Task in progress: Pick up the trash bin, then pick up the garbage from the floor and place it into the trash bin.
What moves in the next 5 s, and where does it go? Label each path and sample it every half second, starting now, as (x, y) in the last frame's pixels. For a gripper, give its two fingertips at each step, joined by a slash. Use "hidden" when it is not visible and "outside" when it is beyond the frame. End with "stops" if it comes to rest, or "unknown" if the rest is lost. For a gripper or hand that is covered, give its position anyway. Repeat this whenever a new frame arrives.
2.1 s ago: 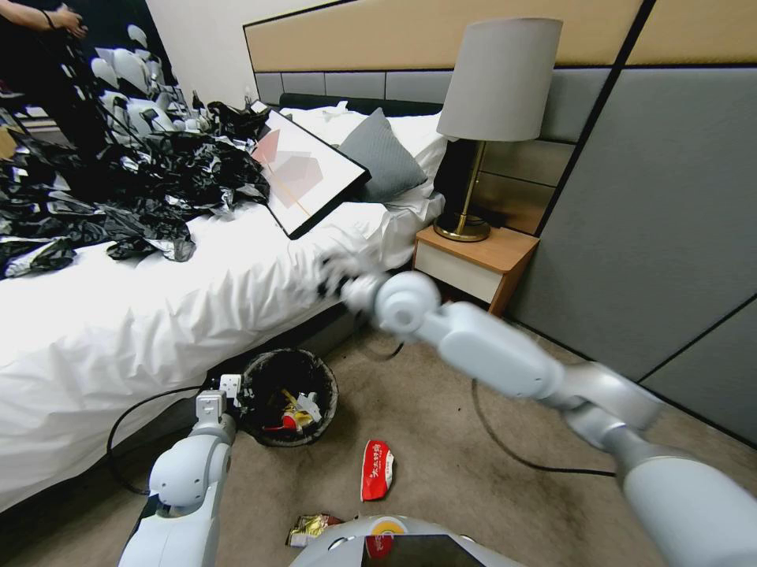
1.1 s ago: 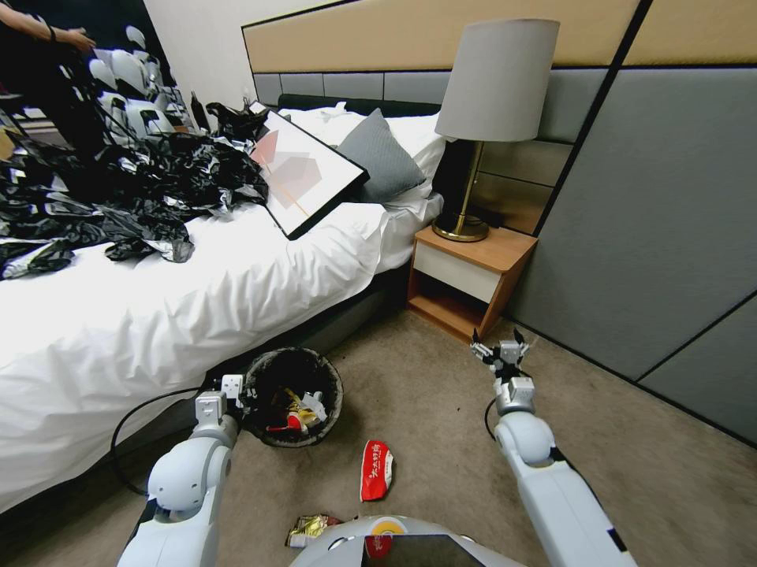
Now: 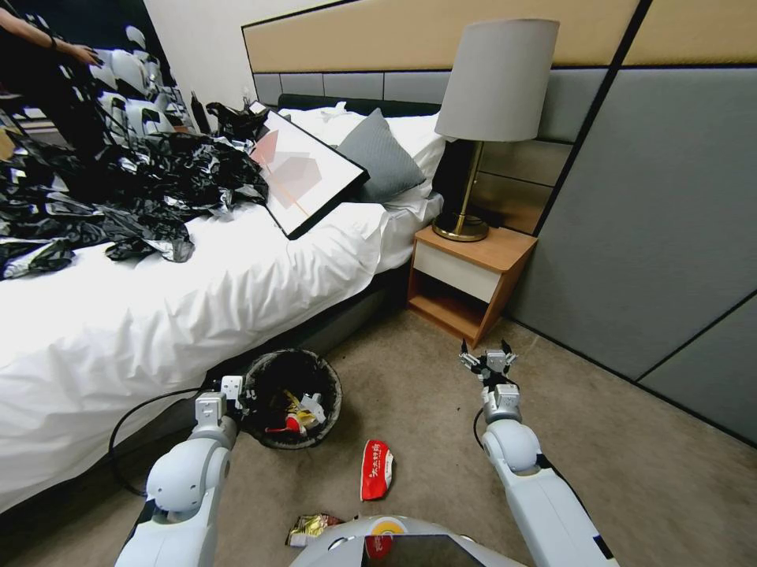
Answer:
flattened red paper cup: (377, 470) (376, 462) (376, 451) (376, 440) (376, 429) stops
gold snack wrapper: (321, 530) (323, 520) (325, 505) (327, 491) (329, 476) stops
robot's right gripper: (501, 340)/(463, 340) (500, 340)/(463, 340) (500, 341)/(463, 341) (500, 338)/(463, 339) (489, 326)/(453, 330) (421, 319)/(394, 328) (381, 356)/(355, 364) (375, 373)/(348, 379) (388, 391)/(362, 397) (393, 407)/(366, 412) (398, 424)/(371, 428)

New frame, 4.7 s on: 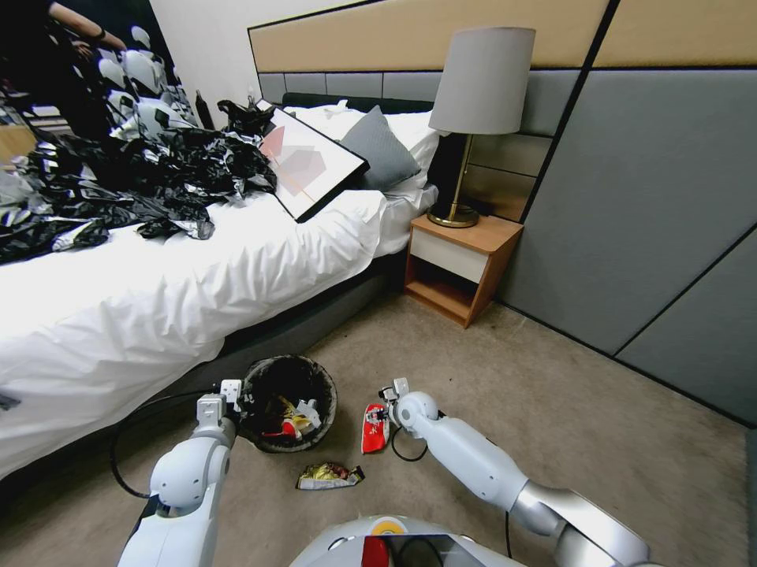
flattened red paper cup: (376, 429) (376, 429) (376, 427) (377, 423) (386, 396) (399, 339) (339, 298) (276, 353) (283, 390) (297, 386) (297, 397)
robot's right gripper: (393, 415)/(366, 421) (399, 430)/(372, 434) (386, 424)/(370, 428) (377, 420)/(377, 420) (383, 407)/(383, 407) (400, 338)/(400, 338) (330, 284)/(330, 284) (274, 358)/(274, 358) (284, 385)/(284, 386) (296, 380)/(296, 380) (306, 366)/(289, 376)

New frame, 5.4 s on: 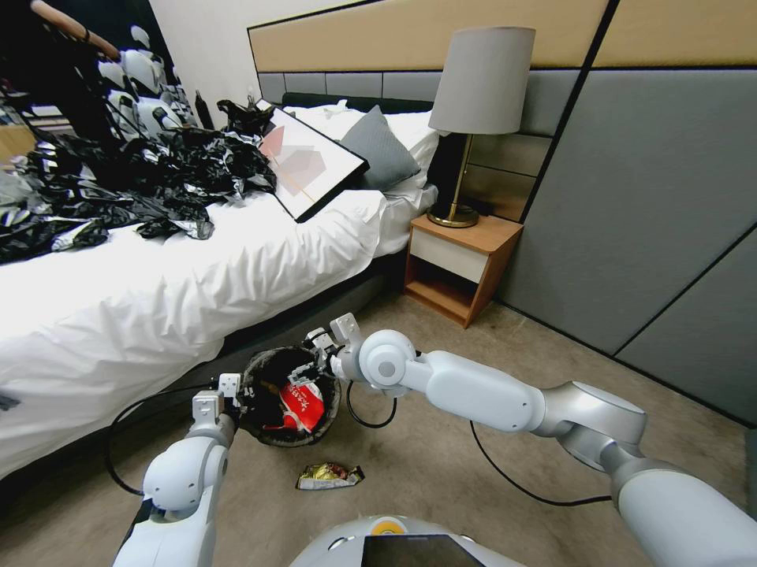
gold snack wrapper: (329, 476) (329, 476) (329, 476) (329, 476) (329, 476) (331, 476) (337, 473) (344, 471) (350, 468) (358, 467) (367, 465)
robot's right gripper: (316, 359)/(284, 377) (373, 284)/(340, 297) (493, 273)/(456, 280) (534, 332)/(494, 333) (530, 342)/(490, 341) (528, 344)/(488, 343) (522, 343)/(483, 343) (519, 342)/(480, 343) stops

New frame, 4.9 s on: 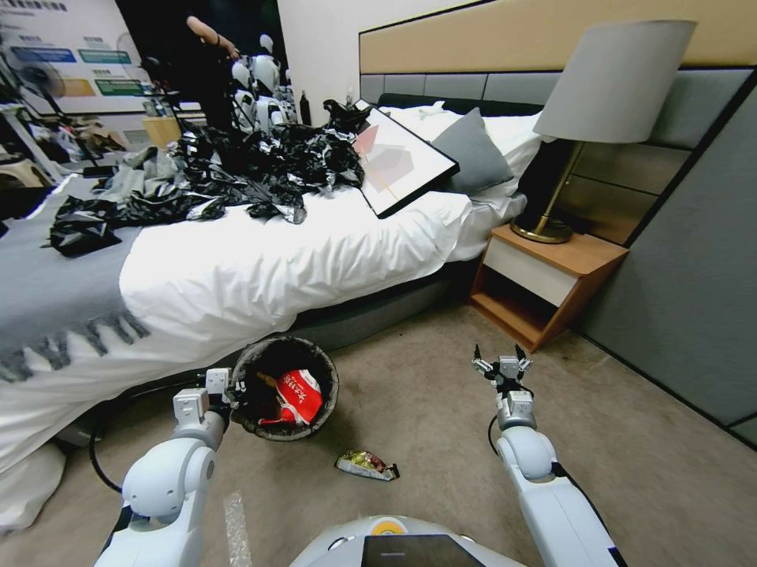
gold snack wrapper: (365, 465) (372, 465) (379, 464) (386, 463) (386, 463) (386, 462) (386, 455) (386, 444) (385, 439) stops
robot's right gripper: (515, 346)/(476, 346) (514, 346)/(476, 347) (512, 347)/(474, 348) (510, 349)/(472, 350) (509, 349)/(471, 351) (508, 349)/(471, 351) (509, 350)/(471, 352) (509, 351)/(471, 353) (507, 338)/(470, 342) (438, 326)/(413, 341) (398, 345)/(380, 364)

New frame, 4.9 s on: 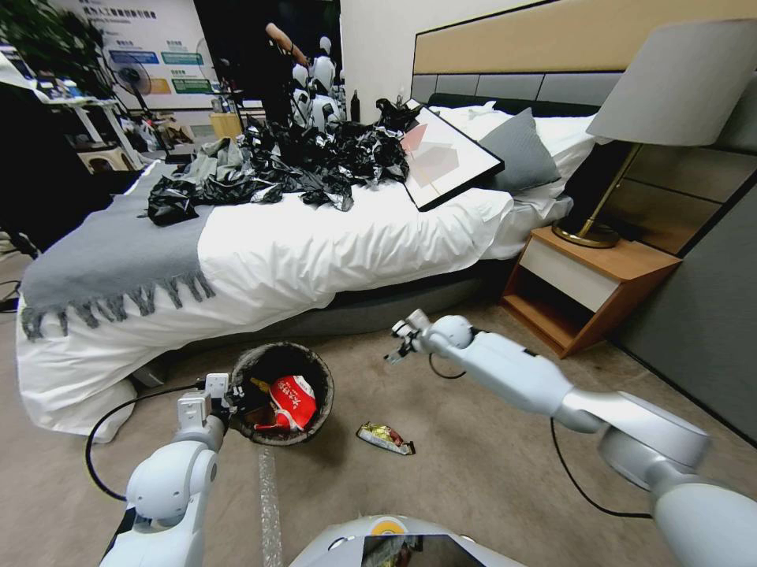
gold snack wrapper: (384, 438) (384, 438) (384, 438) (384, 438) (384, 438) (385, 437) (387, 430) (383, 383) (378, 326) (332, 286) (275, 335)
robot's right gripper: (404, 339)/(385, 358) (381, 375)/(364, 397) (365, 403)/(348, 427) (382, 419)/(364, 441) (393, 425)/(375, 448) (386, 431)/(376, 445) (381, 437)/(381, 438) (382, 411)/(382, 411) (381, 340)/(381, 340) (315, 283)/(315, 283) (257, 350)/(257, 350)

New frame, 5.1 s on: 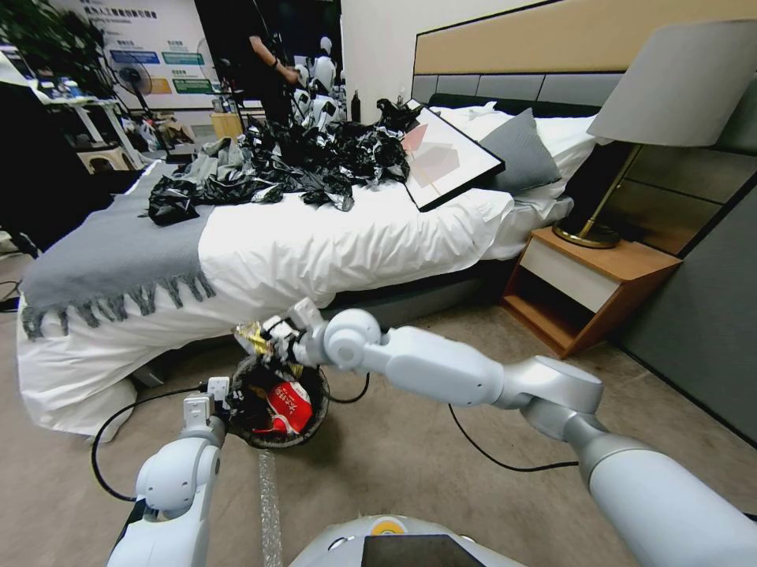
gold snack wrapper: (266, 348) (287, 365) (287, 365) (287, 370) (286, 371) (288, 370) (289, 369) (289, 368) (285, 378) (269, 404) (263, 406)
robot's right gripper: (257, 360)/(257, 360) (283, 378)/(282, 378) (285, 371)/(276, 377) (290, 364)/(264, 382) (291, 362)/(259, 385) (294, 297)/(256, 314) (454, 222)/(417, 232) (560, 298)/(515, 303) (554, 339)/(511, 336) (544, 342)/(502, 339) (534, 343)/(493, 341)

